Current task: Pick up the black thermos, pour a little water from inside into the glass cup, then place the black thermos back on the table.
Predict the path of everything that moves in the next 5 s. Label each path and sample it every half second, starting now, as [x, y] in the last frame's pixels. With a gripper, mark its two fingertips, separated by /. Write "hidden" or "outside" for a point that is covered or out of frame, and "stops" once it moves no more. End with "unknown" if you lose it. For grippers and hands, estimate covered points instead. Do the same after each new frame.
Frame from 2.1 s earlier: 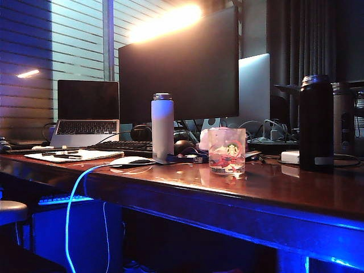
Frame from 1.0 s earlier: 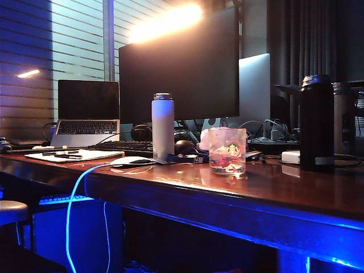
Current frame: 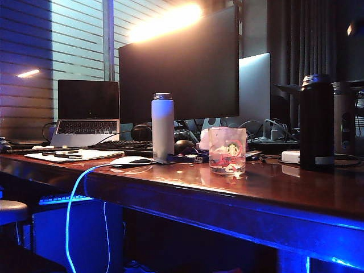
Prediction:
robot's right gripper: outside [313, 79]/[353, 88] [313, 98]/[354, 103] [304, 124]/[347, 123] [300, 118]/[342, 117] [303, 116]/[343, 115] [295, 119]/[334, 118] [299, 120]/[337, 118] [303, 121]/[330, 120] [303, 121]/[330, 120] [302, 118]/[329, 116]

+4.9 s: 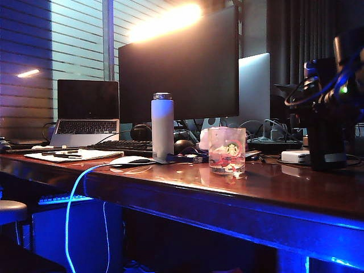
black thermos: [324, 122] [299, 118] [279, 107] [278, 116] [278, 122] [282, 122] [278, 123] stops
robot's right gripper: [304, 119]/[332, 117] [275, 115]/[301, 111] [260, 105]/[284, 99] [256, 118]/[276, 105] [256, 124]/[274, 108] [261, 127]/[277, 109] [256, 131]/[268, 111] [260, 135]/[268, 113] [260, 135]/[267, 112] [262, 135]/[267, 112] [263, 135]/[267, 112]

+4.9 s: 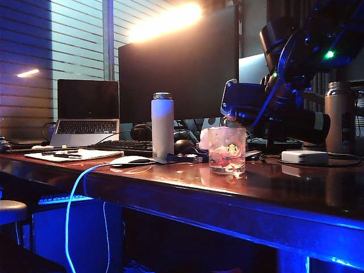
black thermos: [278, 122] [278, 121] [278, 121] [277, 122] [272, 126] [264, 124] [287, 107] [296, 113] [300, 116] [300, 120] [301, 123]
robot's right gripper: [263, 135]/[267, 112] [264, 135]/[267, 112] [264, 135]/[267, 112] [264, 135]/[267, 112] [255, 137]/[263, 116] [244, 126]/[265, 116] [267, 107]/[292, 103] [275, 109]/[301, 107] [284, 112]/[311, 113] [280, 118]/[306, 119] [271, 113]/[306, 115]

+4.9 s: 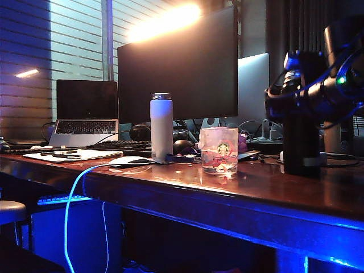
robot's right gripper: [270, 115]/[306, 116] [273, 102]/[309, 103] [276, 86]/[313, 87] [277, 76]/[314, 78] [282, 51]/[319, 53] [320, 10]/[335, 10] outside outside outside stops

